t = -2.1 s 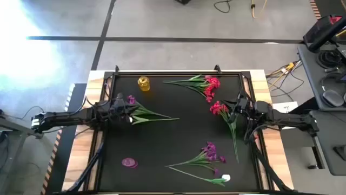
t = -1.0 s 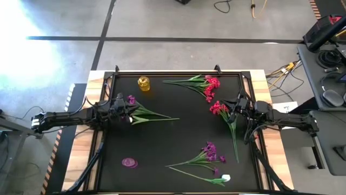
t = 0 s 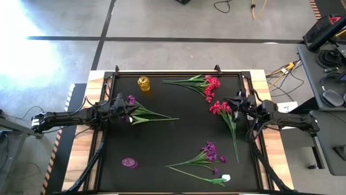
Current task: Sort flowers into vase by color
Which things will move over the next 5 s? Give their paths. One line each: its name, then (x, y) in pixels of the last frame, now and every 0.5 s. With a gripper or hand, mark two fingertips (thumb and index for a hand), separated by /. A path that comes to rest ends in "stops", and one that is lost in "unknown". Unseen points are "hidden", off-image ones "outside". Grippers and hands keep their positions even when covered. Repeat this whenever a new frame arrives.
red flower bunch: (224, 119) (224, 119) (224, 119) (224, 119) (224, 119) (223, 119) (217, 121) (217, 121) (218, 120) (213, 117) (203, 113)
pink tulip: (231, 128) (231, 128) (231, 128) (231, 128) (231, 128) (231, 128) (231, 128) (231, 128) (231, 128) (228, 127) (223, 125)
right gripper: (224, 97)/(223, 99) (217, 103)/(216, 105) (219, 116)/(216, 117) (225, 128)/(218, 129) (229, 133)/(220, 134) (230, 132)/(221, 134) (227, 131)/(219, 133) (228, 135)/(222, 136) (227, 136)/(224, 137) (222, 135)/(220, 135) (215, 132)/(213, 133)

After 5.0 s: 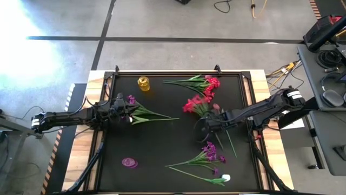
red flower bunch: (203, 113) (177, 95) (151, 77) (129, 63) (125, 60) (128, 57) stops
right gripper: (215, 132)/(213, 133) (189, 111)/(187, 112) (162, 89)/(160, 91) (140, 72)/(139, 74) (139, 69)/(137, 71) (141, 68)/(139, 69) (141, 69)/(139, 71) (141, 71)/(139, 73) (143, 72)/(140, 76) (148, 74)/(142, 80) (155, 79)/(151, 89)

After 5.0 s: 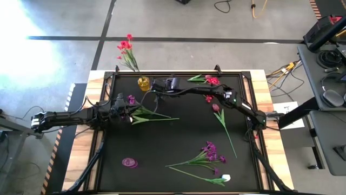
white tulip: (147, 120) (147, 120) (147, 120) (147, 120) (147, 120) (151, 118) (147, 98) (139, 75) (137, 64) (137, 59) (136, 57)
right gripper: (155, 79)/(151, 89) (156, 86)/(152, 98) (155, 96)/(153, 108) (152, 110)/(152, 119) (151, 114)/(151, 121) (153, 116)/(153, 119) (154, 100)/(153, 102) (149, 84)/(148, 86) (144, 74)/(142, 76) (140, 67)/(139, 68) (139, 65)/(138, 67)

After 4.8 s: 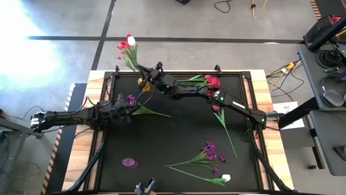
white tulip: (135, 57) (137, 58) (139, 64) (141, 62) stops
left gripper: (141, 106)/(141, 107) (141, 106)/(141, 107) (141, 106)/(141, 107) (141, 106)/(141, 107) (141, 106)/(141, 107) (141, 106)/(141, 108) (140, 102)/(140, 103) (147, 99)/(147, 101) (167, 95)/(166, 97) (181, 88)/(179, 90) (183, 85)/(179, 88)
right gripper: (138, 65)/(137, 67) (139, 65)/(138, 67) (140, 67)/(137, 70) (142, 71)/(138, 76) (149, 76)/(144, 83) (176, 87)/(175, 94) (189, 89)/(188, 93) (196, 87)/(195, 90) (198, 85)/(197, 87) (203, 83)/(203, 84) (204, 83)/(204, 84)

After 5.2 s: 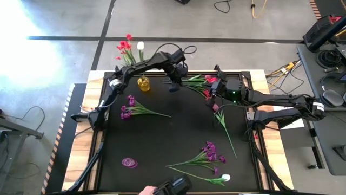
red flower bunch: (198, 86) (198, 86) (198, 86) (198, 86) (198, 86) (198, 86) (198, 86) (198, 86) (198, 86) (198, 86) (206, 79)
left gripper: (184, 84)/(179, 87) (184, 80)/(181, 86) (183, 79)/(180, 85) (181, 79)/(178, 86) (179, 80)/(177, 87) (178, 81)/(177, 86) (178, 81)/(177, 85) (178, 82)/(177, 84) (178, 82)/(177, 83) (177, 82)/(177, 83) (183, 79)/(183, 81)
human hand: (153, 193)/(157, 188) (152, 190)/(158, 185) (151, 186)/(158, 180) (153, 185)/(161, 178) (155, 183)/(163, 176) (156, 182)/(163, 175) (156, 182)/(163, 174) (156, 181)/(163, 173) (155, 181)/(162, 173) (155, 182)/(161, 174) (151, 183)/(157, 174)

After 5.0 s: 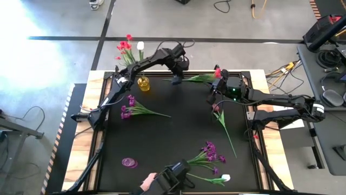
red flower bunch: (206, 79) (211, 65) (217, 51) (214, 44) (193, 49) (164, 53) (150, 52) (146, 53) (144, 54) (143, 55) (142, 56)
left gripper: (183, 79)/(183, 81) (191, 70)/(191, 72) (198, 62)/(198, 64) (196, 58)/(197, 60) (180, 63)/(181, 65) (160, 72)/(162, 73) (147, 68)/(149, 69) (143, 69)/(145, 70) (141, 71)/(144, 72) (139, 73)/(144, 75) (138, 75)/(143, 76)
human hand: (151, 183)/(157, 174) (161, 185)/(168, 177) (170, 187)/(178, 181) (170, 191)/(179, 187) outside outside outside outside outside outside outside

